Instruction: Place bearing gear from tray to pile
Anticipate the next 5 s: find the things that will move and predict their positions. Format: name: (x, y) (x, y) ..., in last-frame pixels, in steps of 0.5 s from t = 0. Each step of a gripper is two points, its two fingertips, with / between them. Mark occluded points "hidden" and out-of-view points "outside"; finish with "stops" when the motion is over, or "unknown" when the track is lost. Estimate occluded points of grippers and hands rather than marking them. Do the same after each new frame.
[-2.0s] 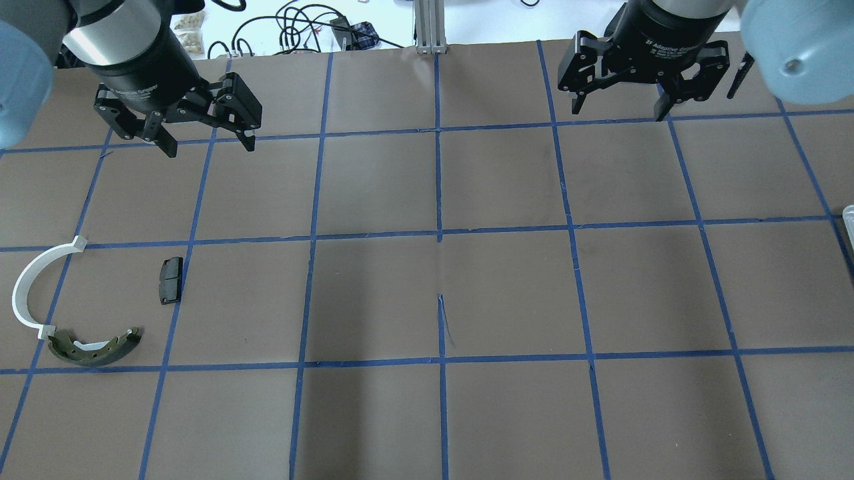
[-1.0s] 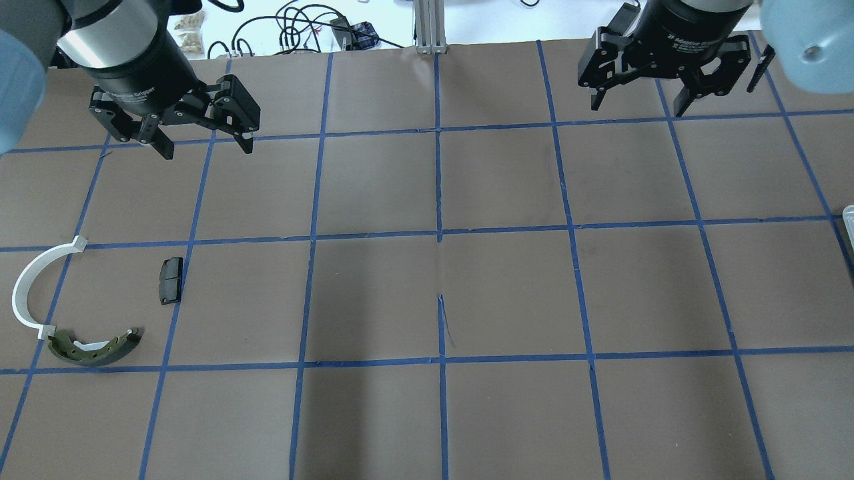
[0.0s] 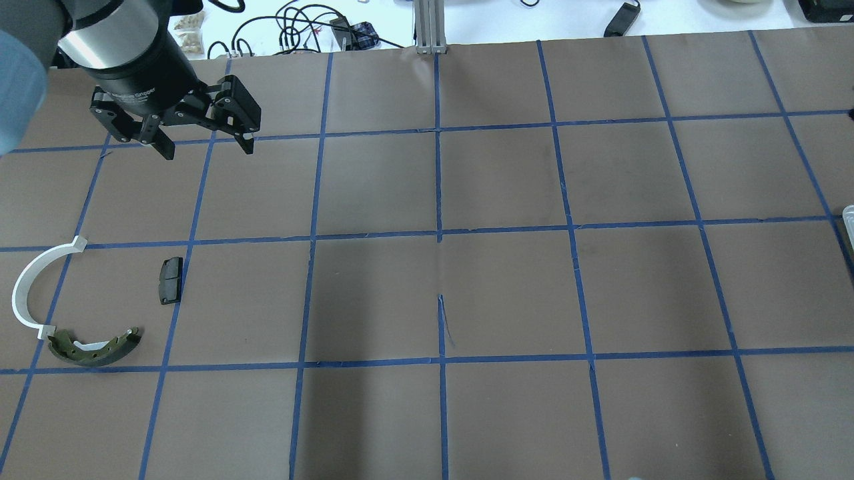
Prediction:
robot's right gripper: outside outside outside outside outside outside outside outside outside outside (683, 176)/(701, 170)

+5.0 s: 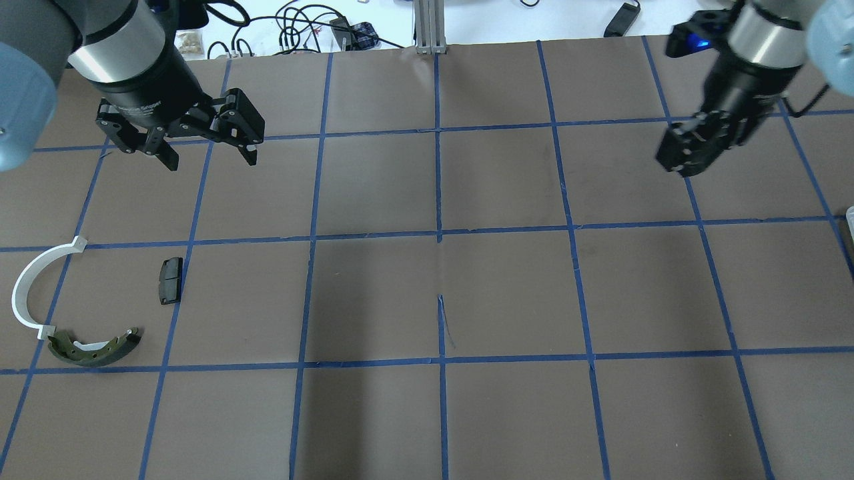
small black bearing gear: (685, 171) (548, 192) (425, 215) (429, 246) (431, 260) (431, 260) (431, 260) (431, 260) (431, 260) (413, 249) (381, 230)
robot's left gripper: (182, 164)/(253, 159) (181, 165)/(253, 160) (182, 165)/(253, 160) (183, 166)/(254, 161) (215, 183)/(282, 174) (333, 200)/(389, 192) (399, 233)/(449, 228) (406, 254)/(453, 252) (410, 260)/(447, 258) (419, 254)/(430, 254) (384, 231)/(395, 230)
robot's right gripper: (662, 176)/(680, 170) (466, 189)/(484, 189) (418, 212)/(434, 212) (409, 204)/(451, 202) (502, 156)/(558, 150) (745, 150)/(803, 137) outside outside outside outside outside

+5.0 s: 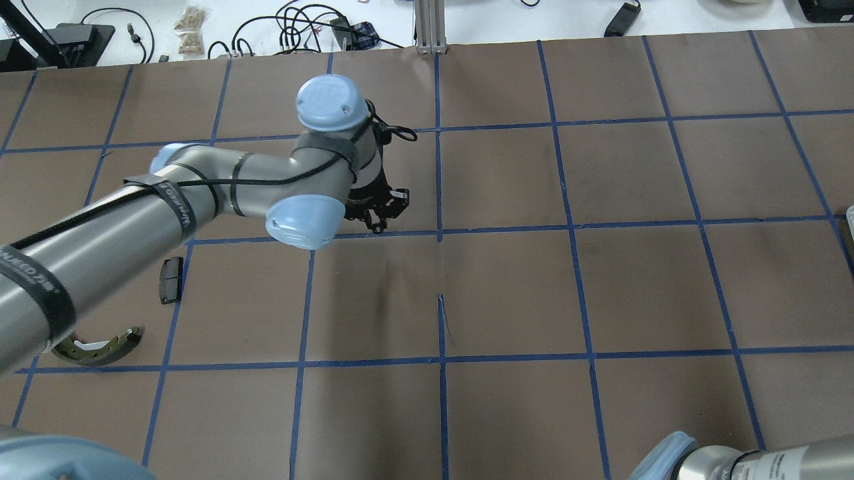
small black bearing gear: (378, 228) (248, 219) (156, 245) (140, 259) (140, 268) (140, 269) (140, 269) hidden hidden hidden hidden
small black bearing gear: hidden (810, 203) (657, 205) (540, 225) (434, 248) (414, 256) (412, 257) (412, 257) (412, 257) (412, 257) (386, 248)
robot's left gripper: (374, 227)/(386, 227) (248, 212)/(260, 212) (147, 241)/(158, 241) (129, 255)/(140, 256) (113, 234)/(153, 236) (169, 205)/(218, 204) (260, 211)/(309, 205) (347, 235)/(395, 231) (385, 259)/(430, 260) (398, 258)/(427, 259) (404, 259)/(414, 259)
robot's right gripper: outside (830, 205)/(845, 198) (653, 203)/(669, 202) (492, 213)/(506, 217) (422, 246)/(435, 248) (407, 223)/(449, 230) (471, 145)/(532, 147) (565, 134)/(641, 133) (579, 167)/(653, 164) (590, 154)/(667, 149) (590, 150)/(667, 144)

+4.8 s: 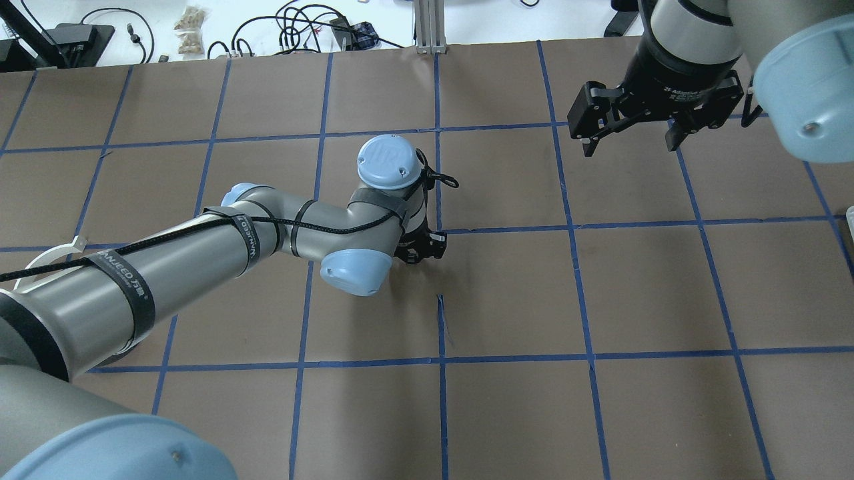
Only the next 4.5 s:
small black bearing gear: (412, 257) (354, 237) (290, 220) (171, 231) (132, 245) (130, 255) stops
robot's left gripper: (403, 260)/(421, 261) (385, 248)/(396, 248) (284, 217)/(294, 219) (161, 226)/(171, 227) (124, 243)/(134, 245) (118, 248)/(142, 252) (107, 226)/(145, 232) (162, 176)/(211, 178) (201, 168)/(261, 168) (189, 170)/(255, 167)

